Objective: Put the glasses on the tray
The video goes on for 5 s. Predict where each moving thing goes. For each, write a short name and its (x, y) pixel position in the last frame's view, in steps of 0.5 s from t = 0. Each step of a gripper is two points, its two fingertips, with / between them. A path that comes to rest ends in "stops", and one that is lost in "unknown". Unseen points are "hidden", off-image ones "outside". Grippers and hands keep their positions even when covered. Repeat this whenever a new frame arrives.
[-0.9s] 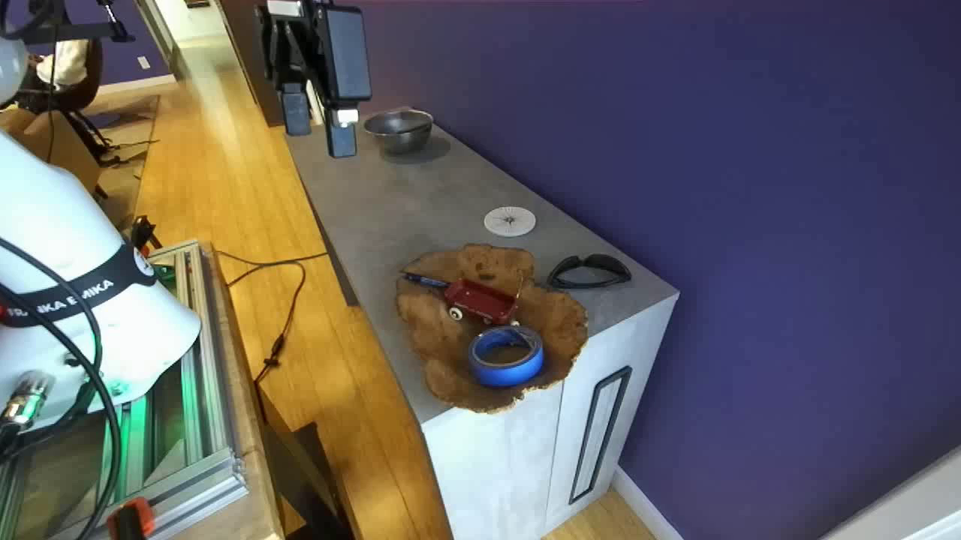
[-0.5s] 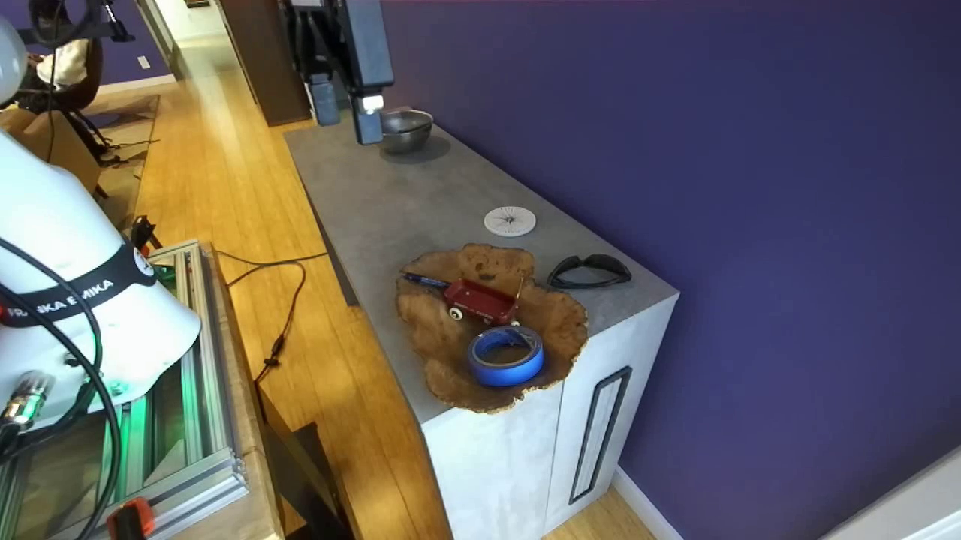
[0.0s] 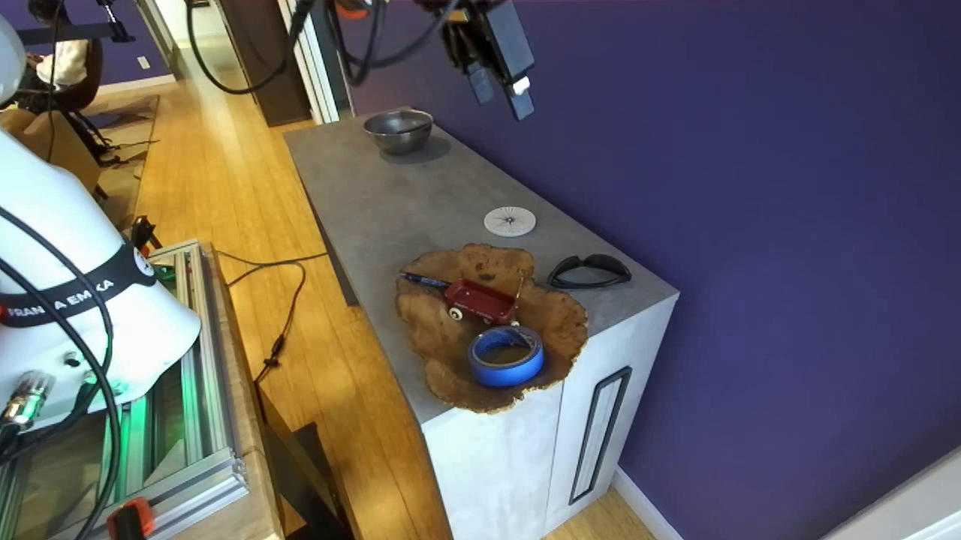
black sunglasses: (589, 272) (589, 272) (589, 272) (589, 272) (589, 272) (589, 272) (592, 269) (606, 257) (583, 246) (506, 219) (467, 214)
gripper: (526, 114)/(491, 103) (551, 161)/(521, 138) (551, 197)/(525, 169) (569, 234)/(541, 203) (577, 252)/(551, 218) (574, 266)/(557, 244) (576, 268)/(569, 259) (591, 258)/(588, 253) (587, 245)/(584, 239) (493, 212)/(491, 206) (445, 203)/(443, 198)

